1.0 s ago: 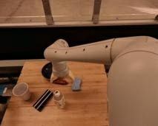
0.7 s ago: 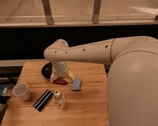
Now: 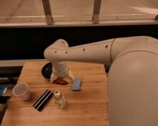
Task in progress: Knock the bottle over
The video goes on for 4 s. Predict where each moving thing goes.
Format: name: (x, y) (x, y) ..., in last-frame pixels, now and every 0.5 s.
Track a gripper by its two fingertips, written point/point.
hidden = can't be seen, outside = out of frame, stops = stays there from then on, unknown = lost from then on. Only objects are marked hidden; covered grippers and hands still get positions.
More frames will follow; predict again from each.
clear plastic bottle with white cap: (59, 99) (59, 99) (59, 99) (59, 99) (59, 99) (59, 99) (59, 99) (57, 97) (56, 95)
robot's right gripper: (54, 83)/(72, 81) (54, 83)/(72, 81) (59, 83)/(67, 82) (66, 84)/(67, 84) (79, 92)/(80, 92) (82, 101)/(83, 101) (72, 107)/(73, 107) (60, 106)/(61, 106) (49, 93)/(50, 92)

